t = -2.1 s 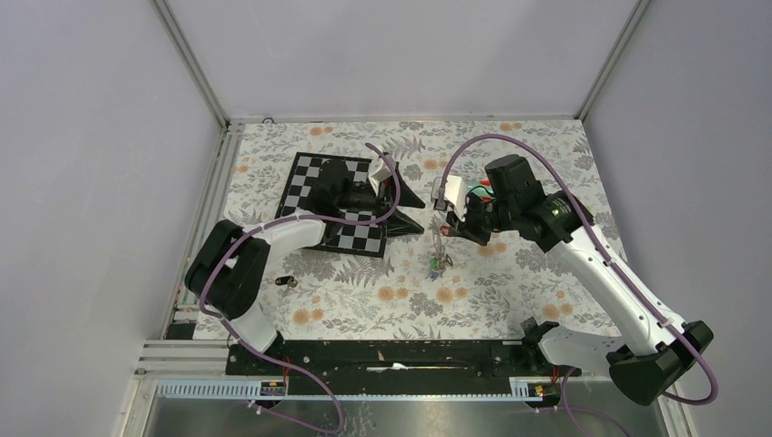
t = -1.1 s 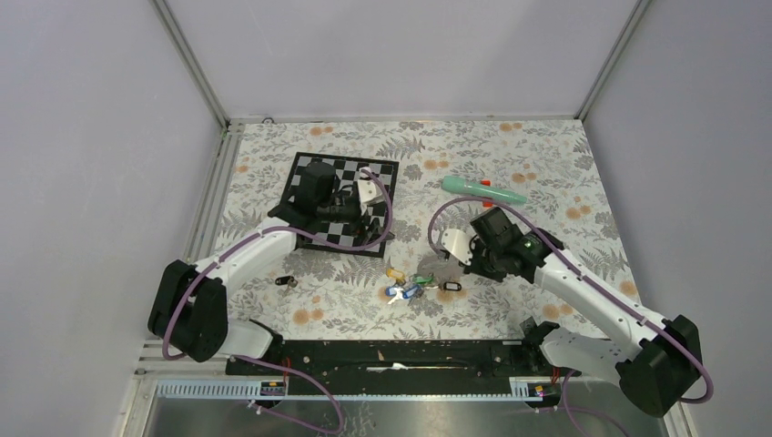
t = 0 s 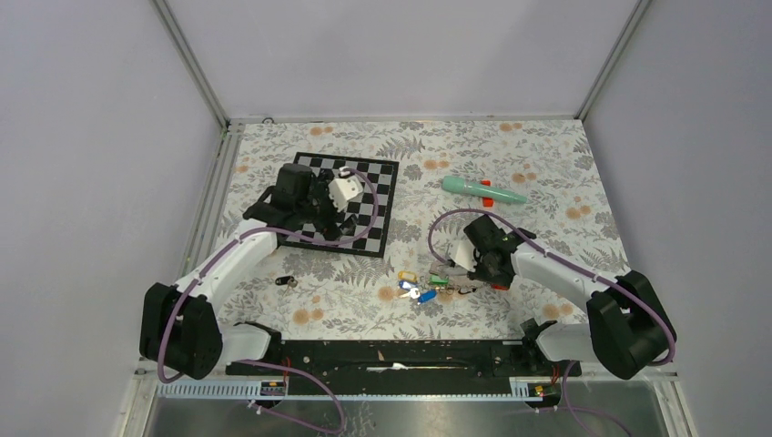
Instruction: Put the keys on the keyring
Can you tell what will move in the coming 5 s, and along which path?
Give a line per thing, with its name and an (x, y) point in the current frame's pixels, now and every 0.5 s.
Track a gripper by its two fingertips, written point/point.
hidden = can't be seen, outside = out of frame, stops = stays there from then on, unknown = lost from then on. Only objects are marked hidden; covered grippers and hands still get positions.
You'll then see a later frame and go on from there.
keyring with coloured tagged keys: (443, 282) (443, 282) (443, 282) (443, 282) (443, 282) (443, 282) (443, 282) (443, 282) (443, 282) (446, 274) (442, 253)
robot's left gripper: (335, 199)/(351, 229) (284, 203)/(308, 227) (275, 234)/(294, 258) (282, 261)/(298, 276) (288, 248)/(306, 263) (296, 243)/(313, 258) (296, 242)/(313, 257) (297, 242)/(314, 258) (297, 242)/(314, 258) (319, 227)/(331, 242) (383, 207)/(385, 225)
robot's right gripper: (503, 281)/(505, 273) (486, 267)/(499, 238) (460, 250)/(480, 222) (463, 261)/(483, 235) (478, 292)/(486, 275) (477, 297)/(481, 282) (473, 290)/(476, 279) (473, 289)/(474, 285) (473, 287)/(473, 287) (473, 266)/(473, 266) (457, 231)/(457, 231)

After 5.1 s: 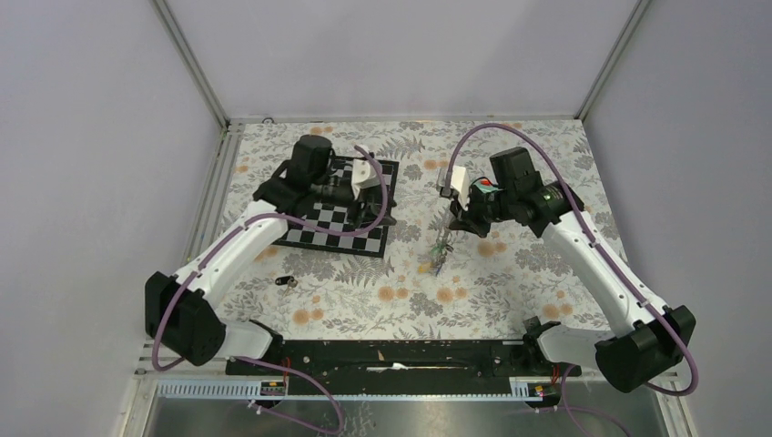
keyring with coloured tagged keys: (442, 249) (430, 240) (423, 240) (423, 242) (423, 249) (423, 254) (421, 253) (415, 254) (417, 250) stops
robot's left gripper: (397, 205)/(397, 221) (425, 218)/(423, 230) (425, 219)/(422, 232) (425, 214)/(422, 232) (422, 215)/(417, 233) (423, 222)/(418, 236) (425, 226)/(421, 236) (426, 230)/(426, 230) (426, 229)/(426, 229) (420, 229)/(420, 229) (420, 220)/(420, 220)
robot's right gripper: (450, 226)/(450, 226) (429, 216)/(429, 216) (426, 218)/(426, 218) (425, 220)/(425, 220) (425, 222)/(425, 222) (424, 226)/(424, 226) (423, 226)/(423, 226) (424, 228)/(424, 228) (425, 227)/(425, 225) (429, 226)/(430, 217) (428, 231)/(429, 220)

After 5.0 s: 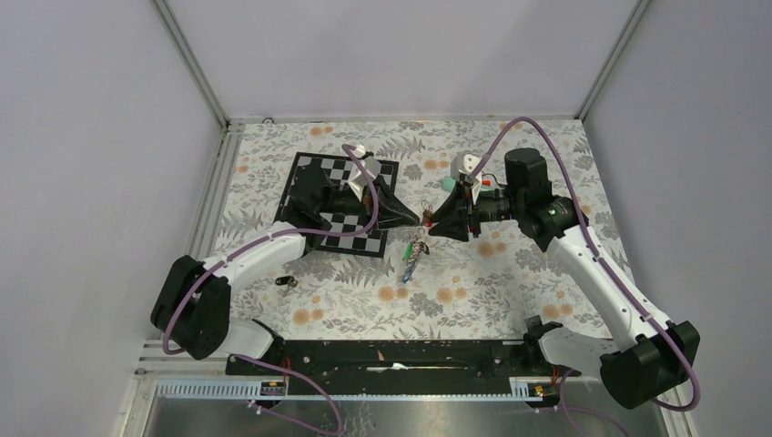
keyring with coloured tagged keys: (416, 247) (419, 246) (420, 246) (421, 245) (418, 247) (417, 249) (422, 249) (422, 251) (420, 248) (409, 232) (379, 182)
robot's left gripper: (419, 221)/(419, 221) (420, 218)/(420, 218) (422, 219)/(422, 219) (422, 219)/(422, 219) (426, 216)/(425, 221) (423, 230)/(422, 233) (423, 229)/(422, 234) (424, 228)/(424, 229) (424, 228)/(424, 228) (412, 211)/(412, 211) (368, 159)/(368, 159)
robot's right gripper: (428, 231)/(429, 220) (428, 230)/(428, 219) (424, 224)/(424, 218) (424, 220)/(424, 220) (425, 223)/(425, 223) (426, 226)/(426, 226) (426, 226)/(426, 226) (426, 228)/(426, 228) (426, 230)/(427, 225) (437, 250)/(440, 225) (401, 276)/(400, 254)

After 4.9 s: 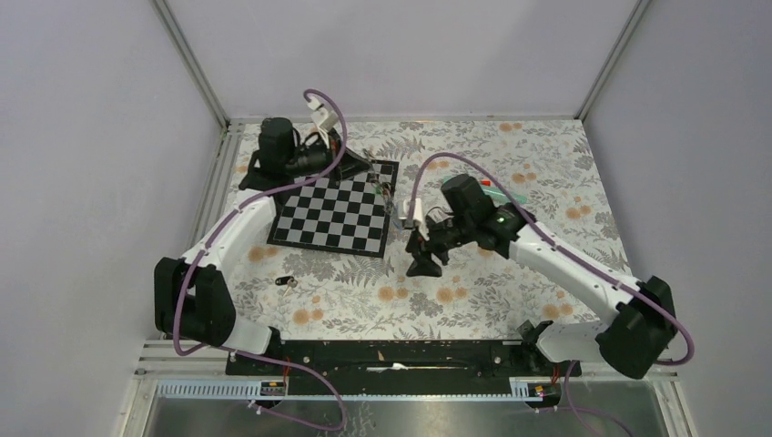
keyring with coloured tagged keys: (381, 186) (366, 156) (362, 156) (361, 163) (360, 163) (358, 164) (358, 164) (358, 165) (361, 172) (372, 182) (369, 185)
key with black tag: (286, 281) (286, 281) (286, 281) (286, 281) (286, 281) (287, 283) (290, 288) (319, 302) (382, 293) (416, 287) (423, 284)
robot's left gripper: (373, 165)/(373, 165) (357, 130)/(357, 130) (352, 129)/(352, 129) (353, 132)/(353, 132) (353, 134)/(353, 134) (352, 136)/(352, 136) (352, 137)/(352, 137) (352, 137)/(352, 137) (354, 140)/(354, 140) (366, 153)/(366, 153) (365, 157)/(365, 157)
robot's right gripper: (406, 273)/(406, 251) (351, 284)/(350, 266) (305, 279)/(304, 263) (297, 283)/(295, 268) (294, 285)/(292, 272) (292, 282)/(291, 278) (294, 281)/(294, 281) (325, 295)/(325, 295) (386, 284)/(386, 284) (424, 281)/(424, 280) (429, 280)/(430, 274)

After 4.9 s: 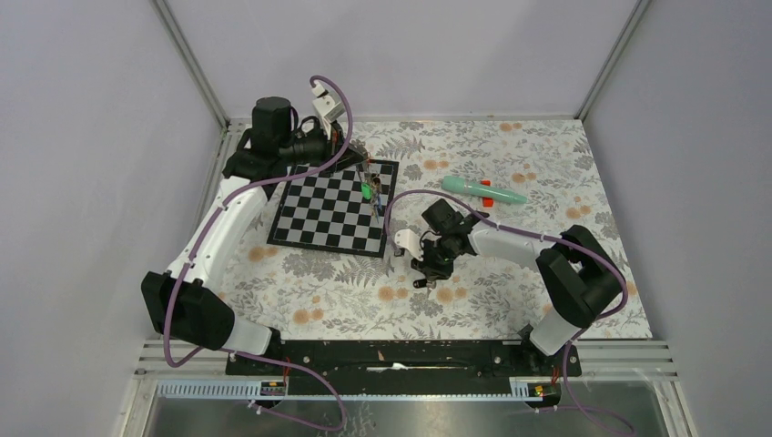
keyring with coloured tagged keys: (369, 185) (369, 185) (369, 185) (369, 185) (369, 186) (369, 188) (385, 205) (398, 218) (406, 224) (406, 223) (405, 218)
key with black tag: (423, 284) (423, 284) (423, 284) (422, 284) (422, 285) (430, 268) (419, 236) (414, 216) stops
robot's left gripper: (365, 157)/(365, 157) (365, 157)/(365, 157) (365, 157)/(365, 157) (365, 157)/(365, 157) (365, 158)/(365, 158) (365, 159)/(365, 159) (383, 185)/(383, 185) (398, 196)/(398, 196) (405, 200)/(405, 200) stops
robot's right gripper: (429, 280)/(429, 275) (433, 282)/(433, 277) (433, 280)/(433, 279) (433, 281)/(433, 280) (433, 282)/(433, 282) (431, 276)/(431, 276) (418, 236)/(418, 236) (415, 208)/(415, 208) (414, 198)/(414, 198) stops

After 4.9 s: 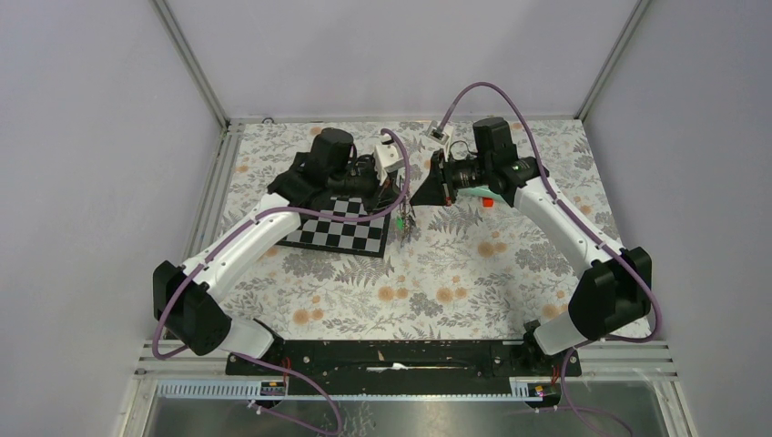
keyring with coloured tagged keys: (405, 217) (404, 221) (405, 222) (405, 224) (408, 225) (413, 227) (417, 229) (421, 232) (421, 234) stops
key with black tag: (411, 211) (410, 211) (410, 211) (412, 217) (414, 223) (419, 227) (423, 230) (426, 233) (428, 230) (429, 227) (428, 234)
robot's left gripper: (406, 199)/(406, 199) (406, 202)/(406, 202) (406, 202)/(406, 202) (406, 202)/(406, 202) (408, 207)/(408, 207) (415, 202)/(415, 202) (420, 209)/(420, 209) (422, 208)/(422, 208) (422, 208)/(422, 208) (420, 206)/(420, 209) (418, 202)/(417, 211)
robot's right gripper: (410, 201)/(410, 201) (411, 201)/(411, 201) (411, 202)/(411, 202) (412, 204)/(412, 204) (411, 212)/(411, 212) (426, 214)/(429, 203) (428, 214)/(430, 202) (426, 211)/(426, 203) (423, 206)/(423, 204) (423, 209)/(423, 209) (425, 214)/(425, 214)

